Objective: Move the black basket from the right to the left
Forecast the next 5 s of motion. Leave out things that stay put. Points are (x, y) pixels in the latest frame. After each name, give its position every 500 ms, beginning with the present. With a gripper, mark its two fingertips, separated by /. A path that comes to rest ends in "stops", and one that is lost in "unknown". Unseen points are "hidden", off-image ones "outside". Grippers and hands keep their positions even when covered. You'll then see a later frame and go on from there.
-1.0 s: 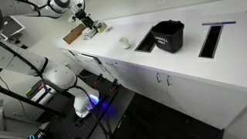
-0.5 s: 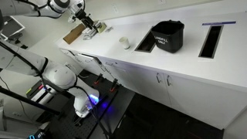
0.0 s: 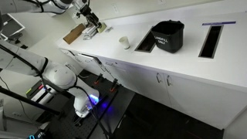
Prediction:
black landfill basket: (168, 36) (168, 36) (168, 36) (168, 36) (168, 36) (168, 36) (168, 36) (168, 36) (167, 36) (166, 36) (164, 31)
gripper: (101, 25)/(97, 26) (115, 18)/(110, 19) (128, 15)/(120, 16) (129, 14)/(121, 16) (141, 15)/(133, 16) (152, 18)/(144, 18) (157, 21)/(148, 21) (159, 27)/(152, 27) (158, 28)/(155, 28) (157, 28)/(156, 28) (154, 24)/(153, 24)

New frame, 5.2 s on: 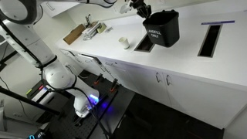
black landfill basket: (162, 28) (148, 17) (129, 8) (114, 9) (104, 15) (99, 24) (97, 32) (98, 37) (99, 39) stops
gripper: (151, 21)/(151, 21) (135, 11)/(135, 12) (115, 2)/(115, 3) (103, 7)/(102, 8) (93, 15)/(93, 16) (89, 25)/(88, 25) (89, 33)/(88, 33) (90, 38)/(89, 38) (91, 39)/(90, 40) (93, 36)/(89, 40) (90, 29)/(85, 35)

